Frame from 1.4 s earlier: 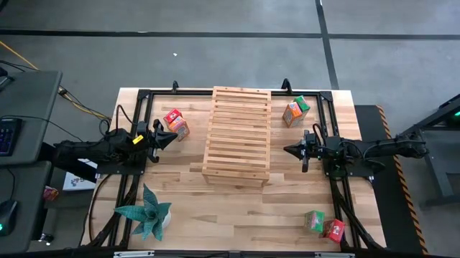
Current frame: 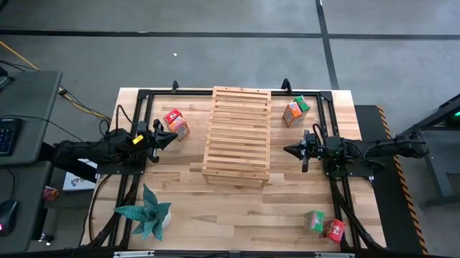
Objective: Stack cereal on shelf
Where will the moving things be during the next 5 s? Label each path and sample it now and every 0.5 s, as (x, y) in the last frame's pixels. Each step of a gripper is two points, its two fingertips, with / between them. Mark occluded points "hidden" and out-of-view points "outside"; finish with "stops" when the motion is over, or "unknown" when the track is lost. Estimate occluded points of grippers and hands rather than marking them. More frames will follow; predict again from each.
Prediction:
orange cereal box: (292, 115) (292, 115) (292, 115) (292, 115) (292, 115) (292, 115) (292, 115) (293, 120) (294, 137) (284, 114) (277, 102)
robot's right gripper: (284, 149)/(284, 149) (284, 147)/(284, 147) (301, 112)/(301, 112) (304, 106)/(316, 103) (294, 111)/(308, 109) (291, 113)/(305, 110) (288, 115)/(300, 112) (292, 117)/(298, 115) (296, 140)/(301, 136) (292, 111)/(297, 107) (270, 93)/(276, 89)

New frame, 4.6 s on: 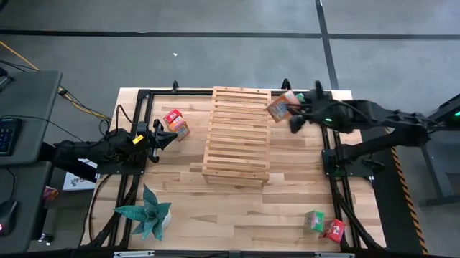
orange cereal box: (282, 107) (275, 101) (270, 97) (268, 98) stops
robot's right gripper: (285, 107)/(291, 103) (268, 93)/(274, 89) (266, 92)/(273, 91) (267, 93)/(274, 92) (267, 93)/(274, 92) (265, 93)/(275, 91) (262, 93)/(274, 92) (262, 100)/(274, 98) (262, 105)/(273, 103) (263, 111)/(274, 108) (279, 146)/(288, 137)

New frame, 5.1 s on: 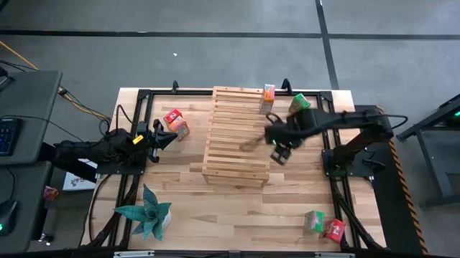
robot's left gripper: (177, 135)/(177, 135) (177, 135)/(177, 135) (177, 132)/(177, 133) (172, 123)/(172, 123) (180, 118)/(183, 127) (174, 119)/(184, 127) (176, 119)/(187, 127) (180, 118)/(190, 127) (175, 115)/(185, 123) (178, 116)/(188, 125) (179, 115)/(188, 125)
robot's right gripper: (282, 151)/(289, 141) (288, 148)/(293, 139) (290, 132)/(294, 121) stops

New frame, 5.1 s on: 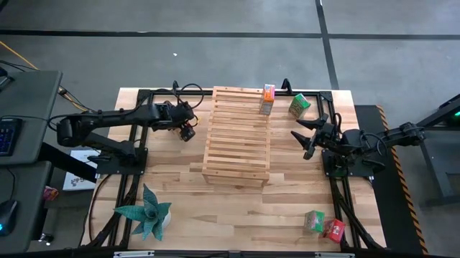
orange cereal box: (182, 129) (181, 129) (182, 129) (183, 129) (184, 128) (189, 113) (212, 96) (241, 99) (250, 96) stops
robot's left gripper: (180, 115)/(189, 125) (179, 115)/(188, 126) (178, 115)/(186, 126) (178, 120)/(185, 130) (179, 122)/(184, 129) (179, 113)/(182, 117) (207, 91)/(210, 96) (236, 95)/(238, 100) (245, 91)/(247, 96) stops

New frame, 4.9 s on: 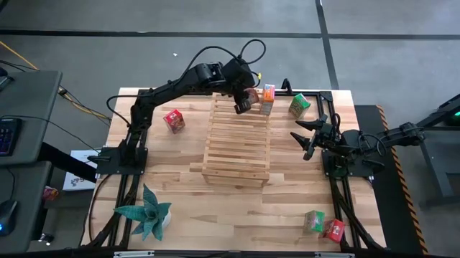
robot's left gripper: (245, 88)/(247, 94) (245, 89)/(249, 98) (241, 86)/(245, 96) (231, 82)/(233, 85) (232, 89)/(232, 89) (239, 98)/(239, 98) (243, 106)/(243, 106) (234, 96)/(234, 96) (211, 105)/(211, 105) stops
robot's right gripper: (291, 132)/(295, 122) (291, 132)/(295, 122) (291, 132)/(295, 122) (290, 133)/(295, 123) (290, 133)/(295, 123) (290, 133)/(295, 122) (290, 132)/(295, 122) (291, 125)/(298, 117) (304, 104)/(315, 100) (298, 102)/(308, 97) (294, 99)/(305, 93)

